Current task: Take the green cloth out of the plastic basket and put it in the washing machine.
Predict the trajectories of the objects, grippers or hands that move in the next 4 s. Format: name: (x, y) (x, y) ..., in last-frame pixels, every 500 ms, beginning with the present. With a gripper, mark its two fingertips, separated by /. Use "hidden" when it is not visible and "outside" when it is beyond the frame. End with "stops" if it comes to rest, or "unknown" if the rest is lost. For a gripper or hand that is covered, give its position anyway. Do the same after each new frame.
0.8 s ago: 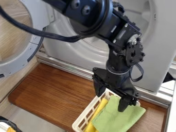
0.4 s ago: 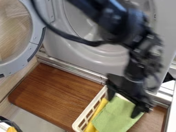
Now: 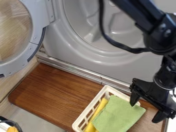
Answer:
green cloth: (118, 116) (118, 116) (118, 116) (121, 111) (115, 86) (109, 60) (103, 35) (111, 41) (117, 46)
black robot gripper: (132, 106)/(154, 122) (133, 110)/(148, 123) (137, 114)/(143, 118) (134, 99)/(140, 103) (127, 74)/(132, 77) (119, 48)/(124, 50) (112, 22)/(116, 24) (109, 18)/(119, 23) (102, 14)/(119, 23)

